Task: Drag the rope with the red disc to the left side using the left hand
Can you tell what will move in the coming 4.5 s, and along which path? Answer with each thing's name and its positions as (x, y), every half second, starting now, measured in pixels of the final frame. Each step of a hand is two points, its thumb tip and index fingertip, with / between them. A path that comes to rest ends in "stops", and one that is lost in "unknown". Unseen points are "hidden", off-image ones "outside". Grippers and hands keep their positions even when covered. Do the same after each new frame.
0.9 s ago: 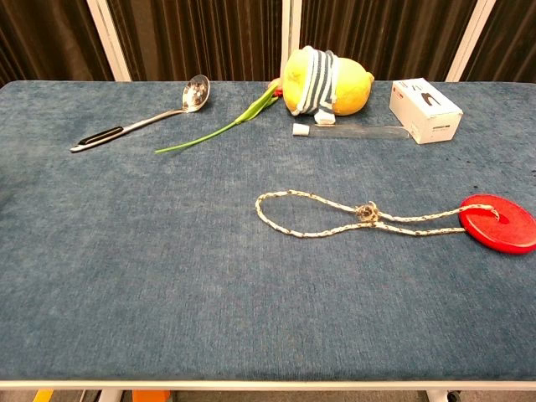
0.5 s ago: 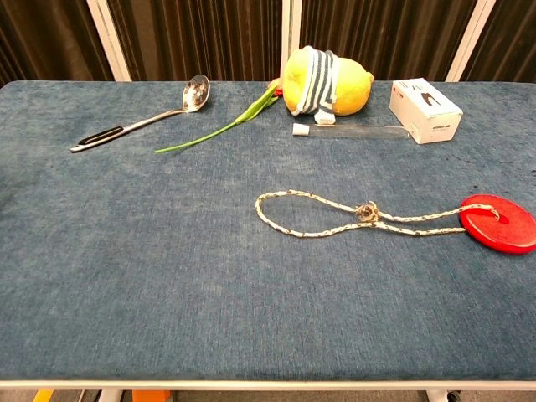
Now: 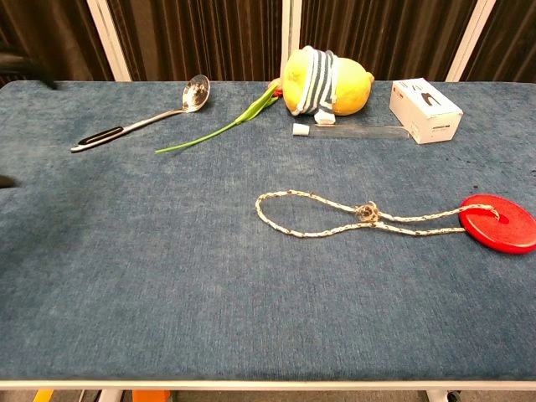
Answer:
red disc: (499, 224) (499, 224) (499, 224) (499, 224) (499, 224) (476, 223) (378, 219) (183, 202) (79, 194) (62, 193)
knotted beige rope: (368, 215) (368, 215) (368, 215) (368, 215) (368, 215) (345, 205) (256, 183) (106, 174) (34, 174) (30, 157)
five-fingered robot hand: (17, 183)/(56, 87) (214, 205)/(267, 132) (262, 220)/(298, 168) (283, 224)/(297, 195) (276, 225)/(267, 203) (245, 211)/(227, 193) (187, 170)/(166, 157) outside outside outside

